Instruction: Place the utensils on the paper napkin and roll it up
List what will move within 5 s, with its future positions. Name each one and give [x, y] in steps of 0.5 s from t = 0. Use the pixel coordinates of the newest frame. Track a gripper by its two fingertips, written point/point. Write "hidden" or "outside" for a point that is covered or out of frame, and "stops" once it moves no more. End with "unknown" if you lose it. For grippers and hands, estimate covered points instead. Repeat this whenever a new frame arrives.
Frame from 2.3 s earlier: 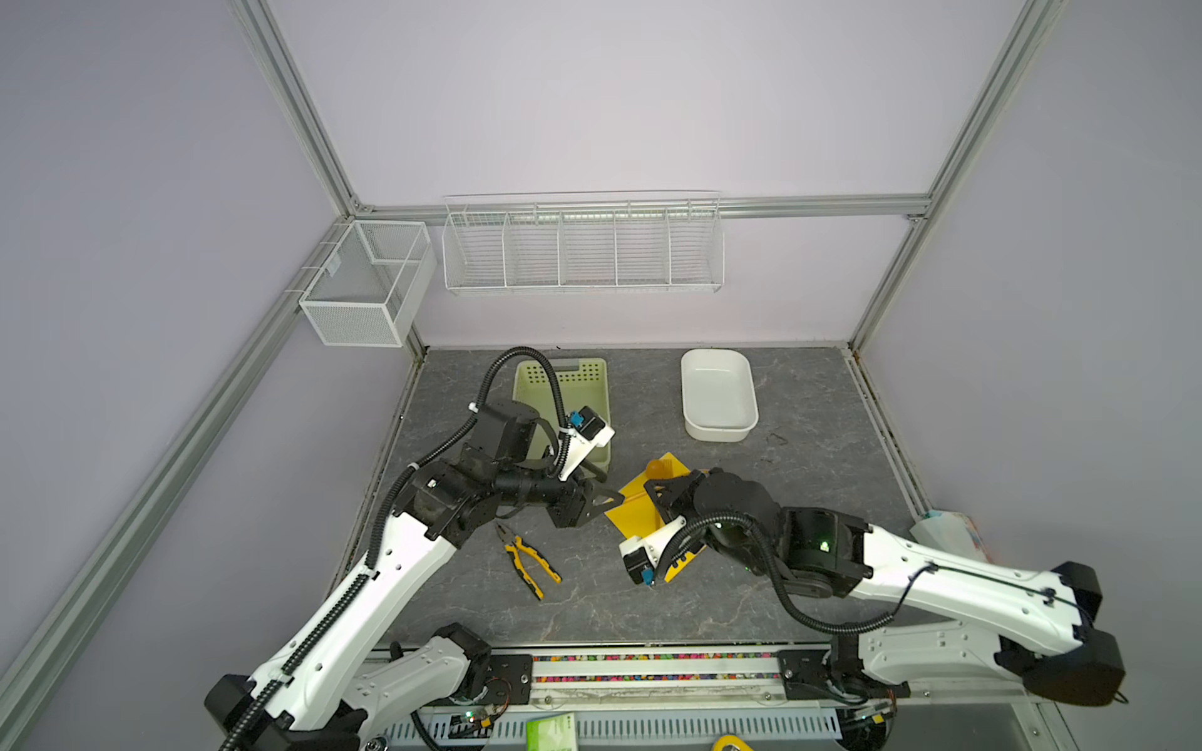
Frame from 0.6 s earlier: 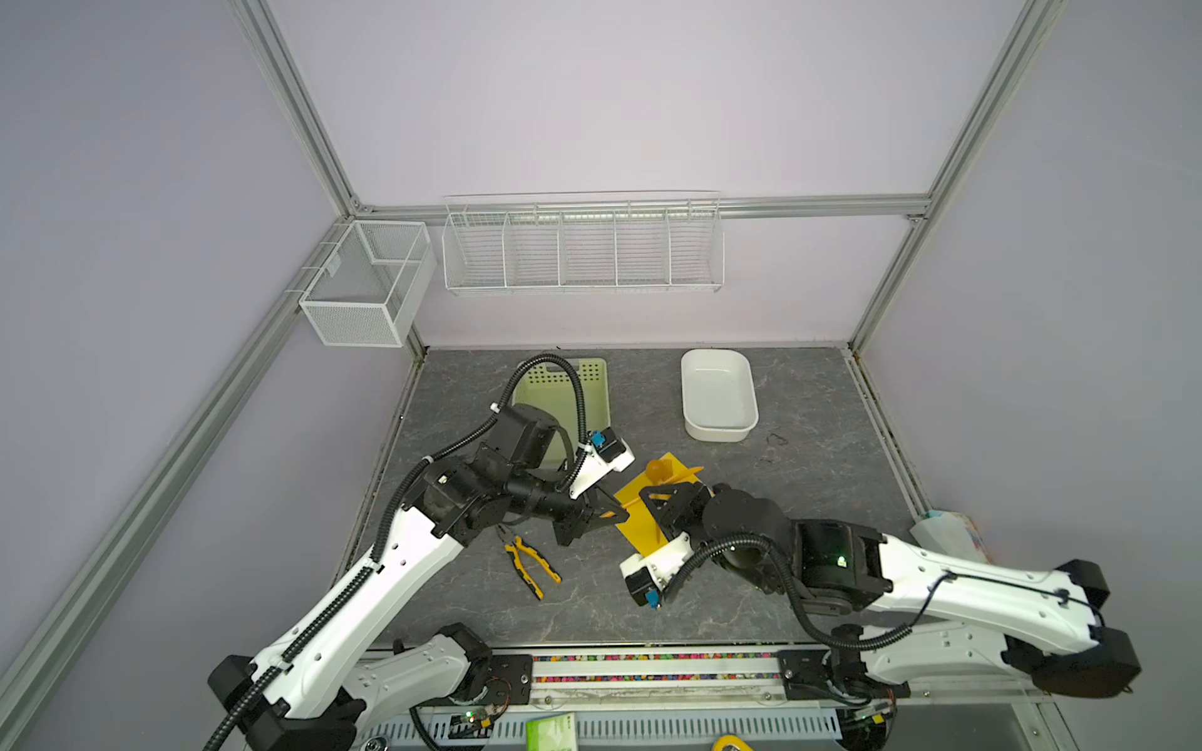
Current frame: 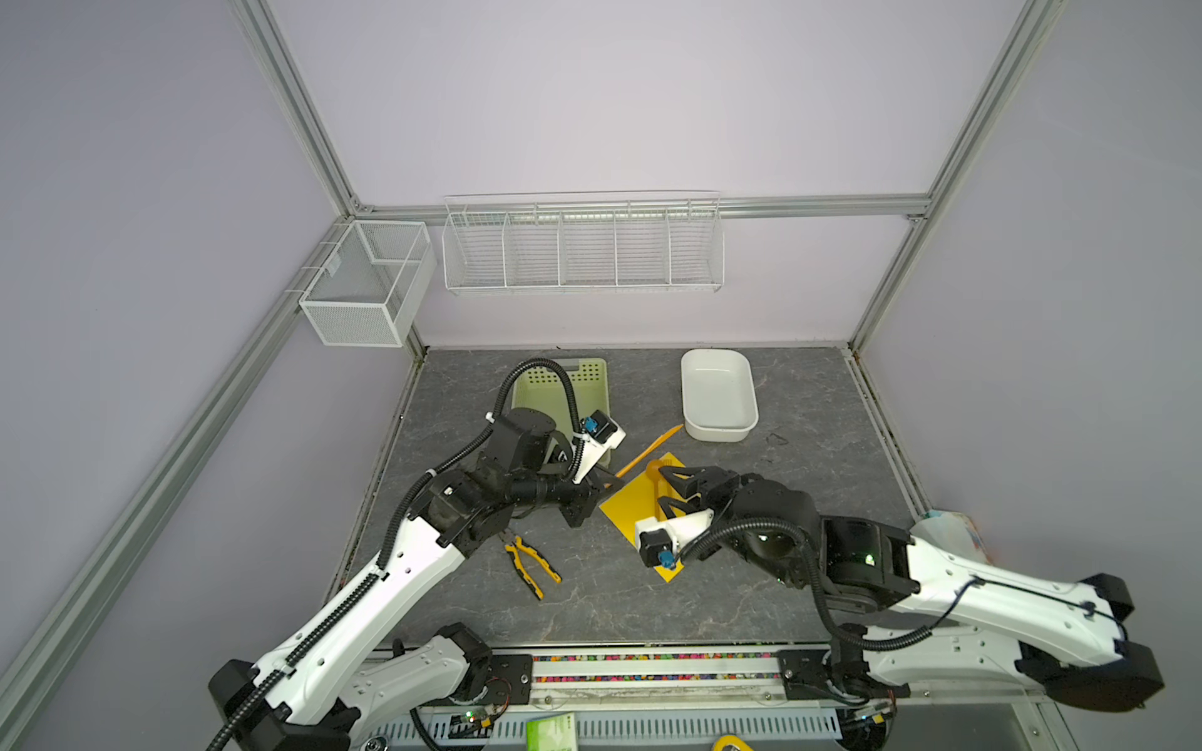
orange plastic knife: [642, 456] [635, 424] [635, 402] [633, 388] [632, 387] [631, 387] [631, 387] [631, 388] hidden hidden [571, 404]
robot's left gripper: [619, 480]/[620, 482] [610, 446]/[611, 448] [627, 433]/[628, 434] [624, 417]/[625, 417] [624, 418]/[625, 419] [623, 418]/[624, 419] [622, 418]/[624, 419] [622, 419]/[624, 420] [619, 418]/[626, 422] [599, 414]/[615, 421] [572, 411]/[588, 416]
robot's right gripper: [661, 496]/[662, 468] [672, 446]/[697, 433] [647, 426]/[668, 426] [642, 405]/[657, 408] [628, 398]/[640, 402] [624, 392]/[633, 396] [623, 391]/[628, 393] [623, 391]/[626, 393] [626, 392]/[628, 393] [646, 408]/[647, 409] [655, 448]/[658, 448]

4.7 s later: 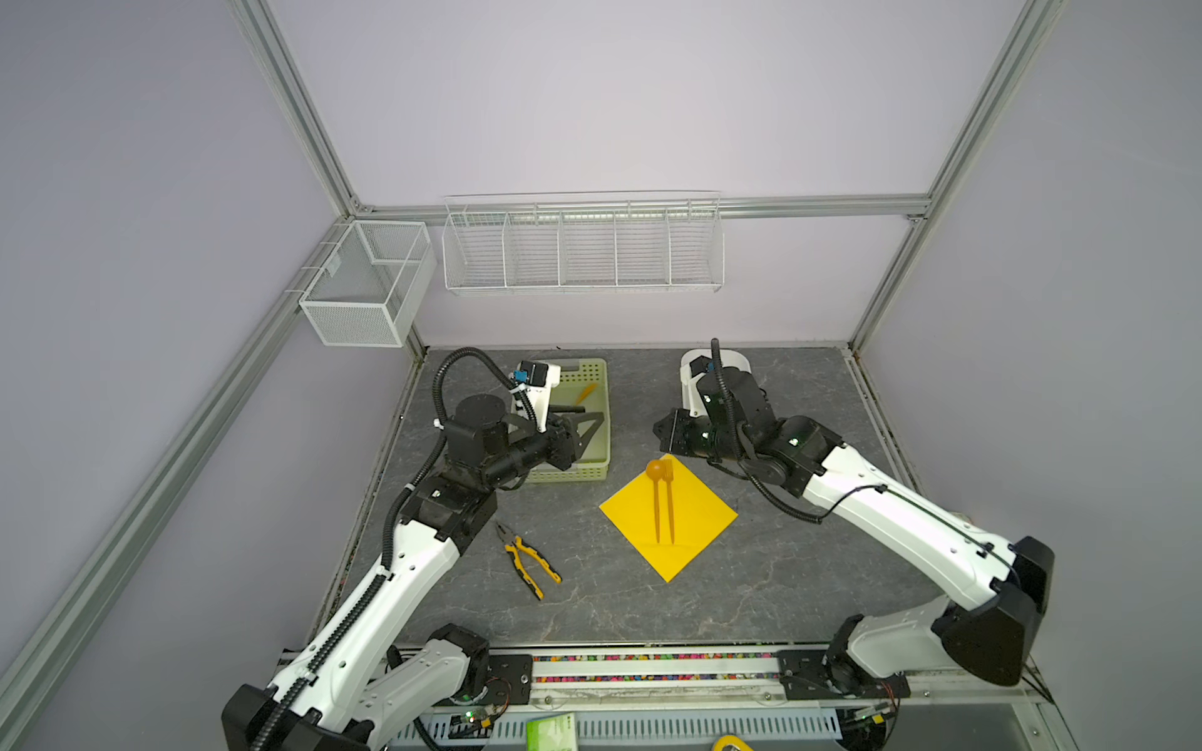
robot's left gripper: [584, 410]/[600, 416] [573, 408]/[587, 411] [555, 403]/[568, 405] [553, 411]/[566, 416] [554, 406]/[565, 411] [561, 414]/[566, 417] [564, 417]/[565, 417] [563, 404]/[563, 404] [567, 413]/[567, 413] [575, 428]/[575, 428] [576, 429]/[576, 429]
robot's right gripper: [654, 427]/[655, 428] [654, 450]/[657, 451] [662, 445]/[665, 445] [676, 452]/[678, 453] [684, 452]/[686, 453] [685, 451]/[688, 452] [687, 450]/[689, 450] [684, 443]/[691, 446] [618, 414]/[628, 421] [577, 394]/[585, 402] [576, 402]/[577, 403]

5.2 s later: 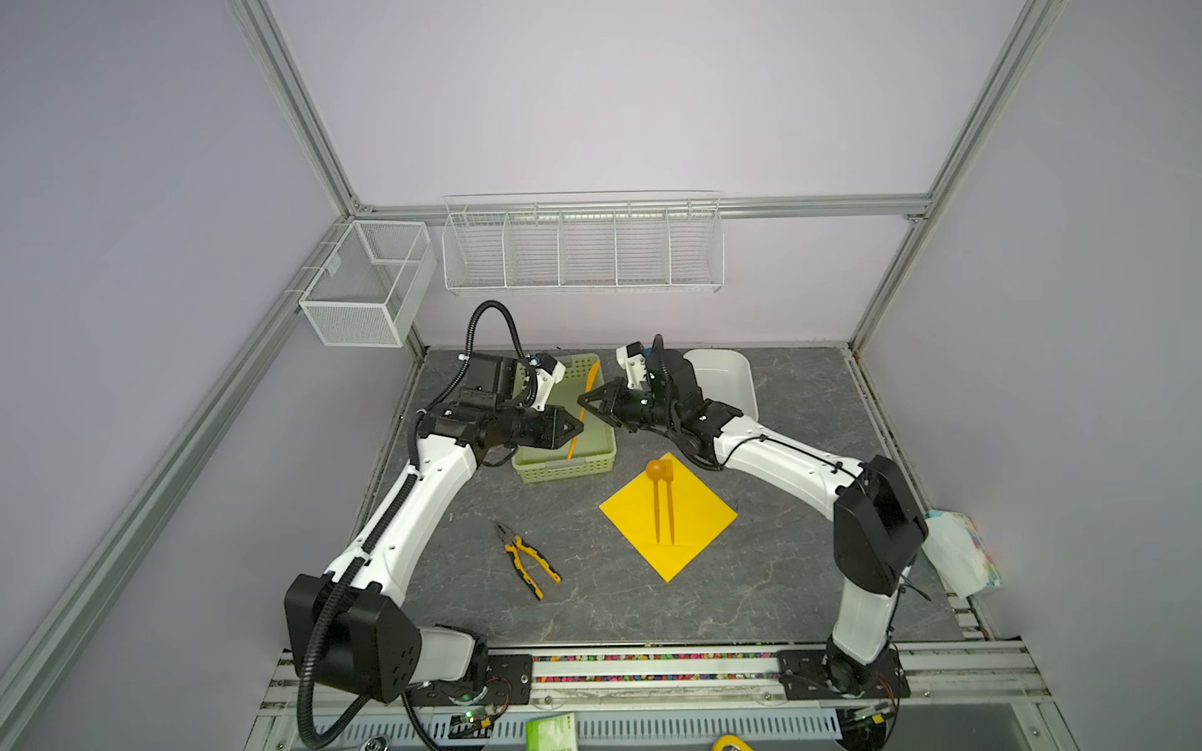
orange plastic knife: [584, 409] [601, 394] [612, 398] [596, 378] [585, 364] [582, 364] [584, 368] [595, 372] [663, 441] [677, 483] [677, 496]
robot's left gripper: [577, 427]/[582, 427] [597, 419]/[604, 423] [614, 428]/[614, 429] [607, 404]/[607, 405] [591, 392]/[591, 392] [589, 393]/[590, 393] [588, 394]/[589, 395] [585, 395]/[593, 396] [573, 403]/[583, 406] [554, 415]/[564, 417] [551, 417]/[562, 419]
robot's right gripper: [578, 399]/[579, 400] [593, 386]/[594, 386] [603, 393]/[603, 392] [611, 391]/[620, 387] [592, 374]/[605, 372] [574, 378]/[584, 376] [579, 379]/[582, 379] [592, 381]/[594, 381] [667, 446]/[670, 445] [676, 490]/[678, 490] [677, 498]/[679, 499]

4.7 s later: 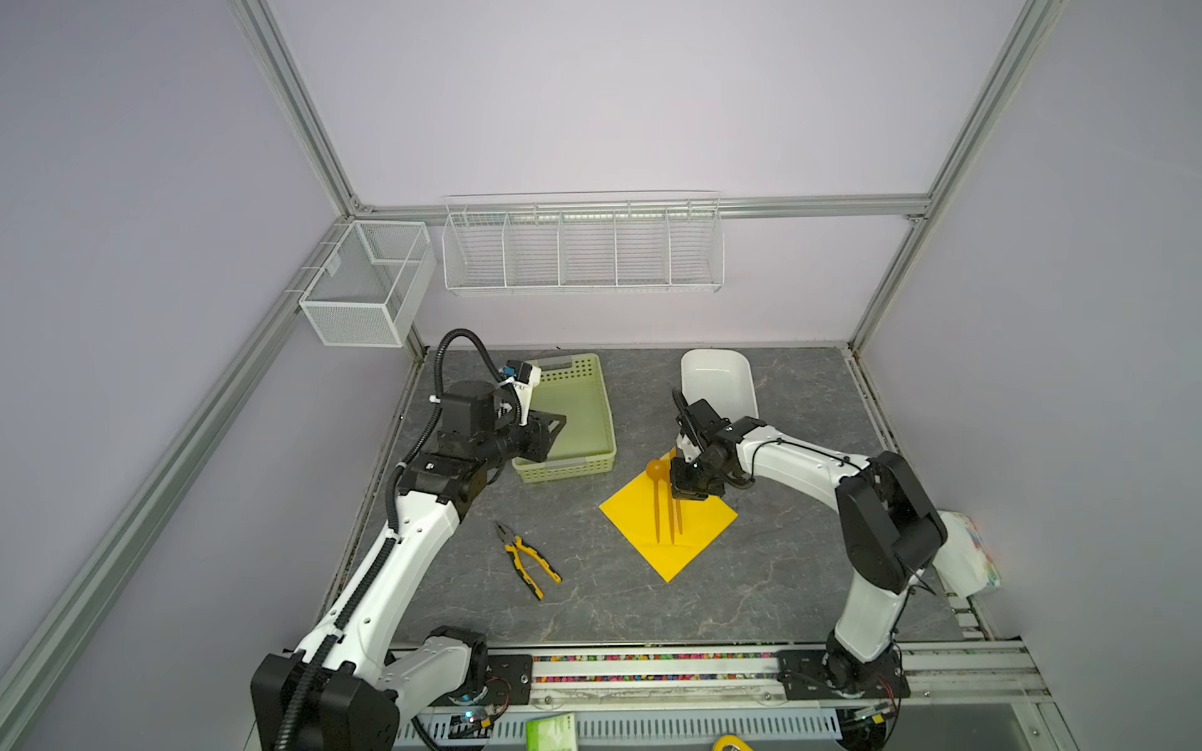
robot's left gripper: [553, 417]/[563, 419] [551, 417]/[561, 419] [551, 417]/[561, 419] [550, 417]/[560, 419] [550, 417]/[560, 419] [550, 416]/[560, 419] [550, 417]/[560, 419] [550, 416]/[560, 419] [550, 417]/[560, 419] [570, 425]/[579, 427] [618, 466]/[619, 466]
robot's right gripper: [675, 495]/[677, 495] [678, 501]/[680, 501] [678, 501]/[680, 501] [678, 501]/[680, 501] [678, 501]/[682, 501] [677, 501]/[682, 502] [680, 500]/[684, 501] [679, 502]/[683, 502] [677, 501]/[688, 503] [685, 472]/[696, 472] [669, 525]/[674, 515]

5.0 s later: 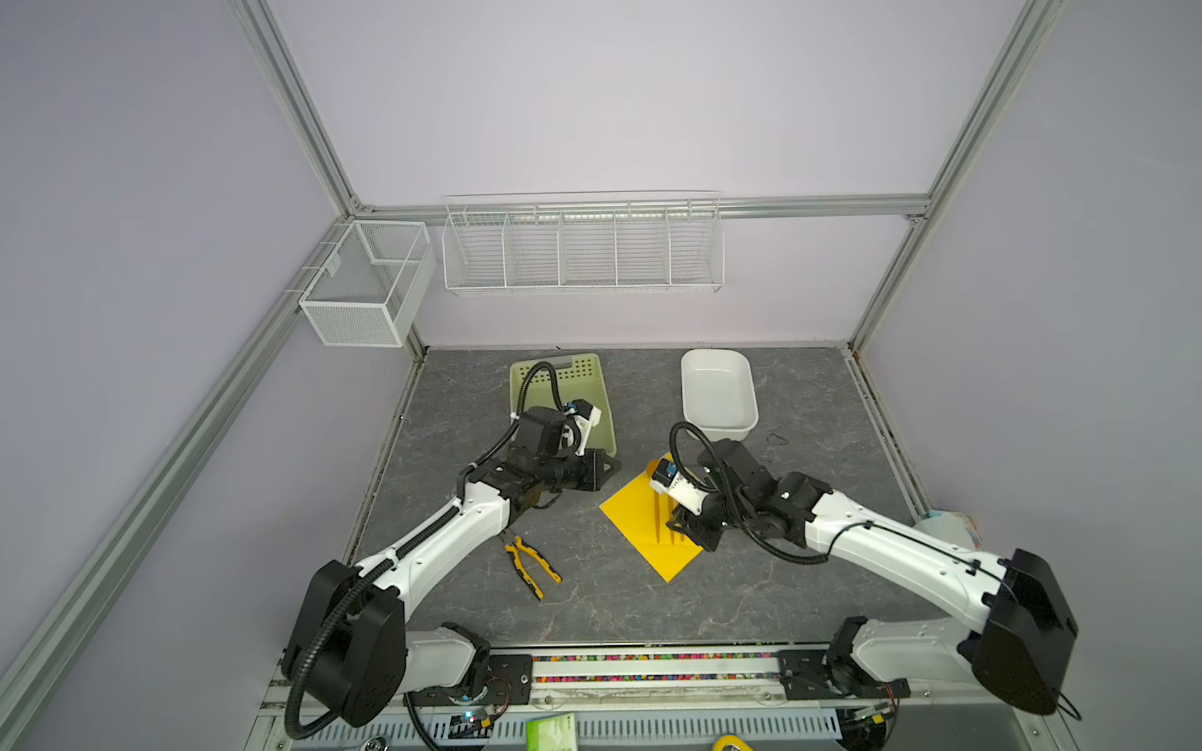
robot's left gripper: [618, 466]/[619, 466] [626, 494]/[626, 494] [626, 493]/[626, 493] [621, 495]/[622, 495] [621, 495]/[621, 495] [622, 495]/[622, 495] [620, 512]/[621, 512] [630, 533]/[630, 533] [643, 545]/[643, 545] stops
robot's right gripper: [669, 525]/[674, 515] [669, 581]/[670, 567] [670, 588]/[670, 572] [666, 585]/[666, 571] [664, 580]/[664, 574] [663, 572]/[663, 568] [664, 553]/[664, 550] [664, 541]/[665, 537] [665, 537]/[666, 533] [660, 530]/[661, 526] [661, 526]/[662, 523]

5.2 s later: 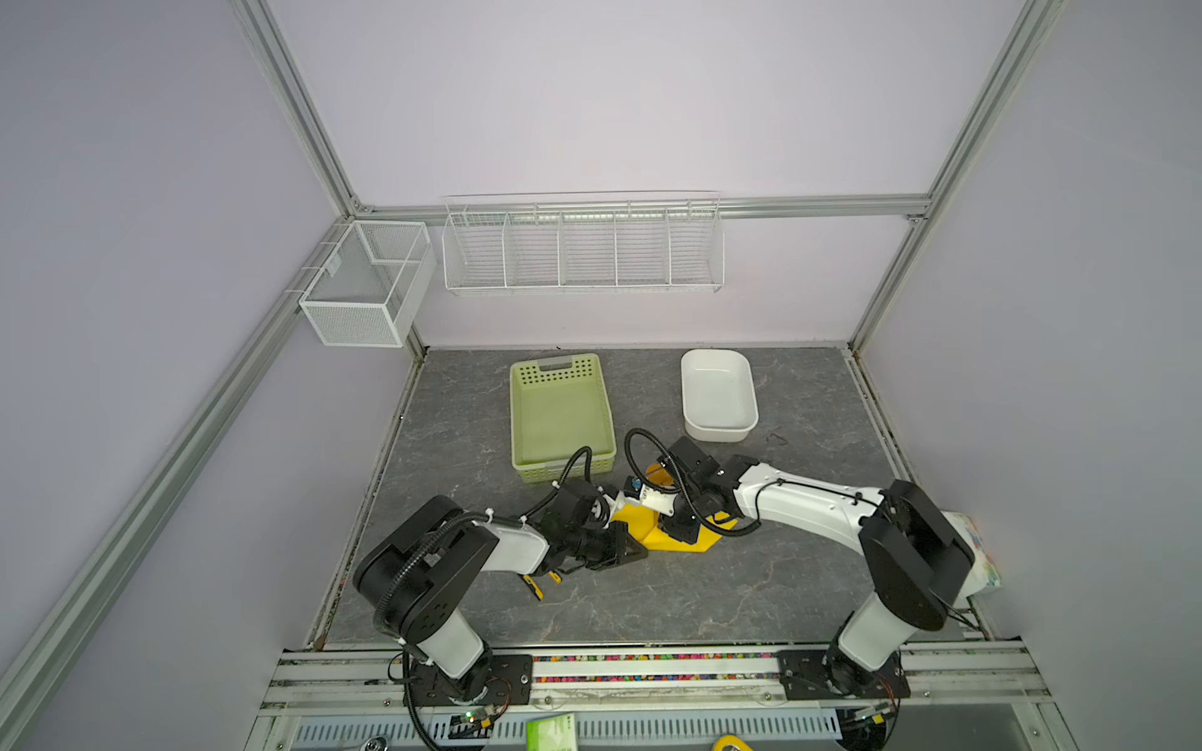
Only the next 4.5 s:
robot's right gripper: [661, 528]/[662, 521] [662, 515]/[670, 503] [687, 524]/[694, 523] [677, 543]/[681, 543] [684, 543]/[687, 543] [684, 545]/[687, 546] [687, 547]/[688, 548] [706, 553]/[707, 553] [691, 548]/[692, 549] [688, 549]/[689, 549]

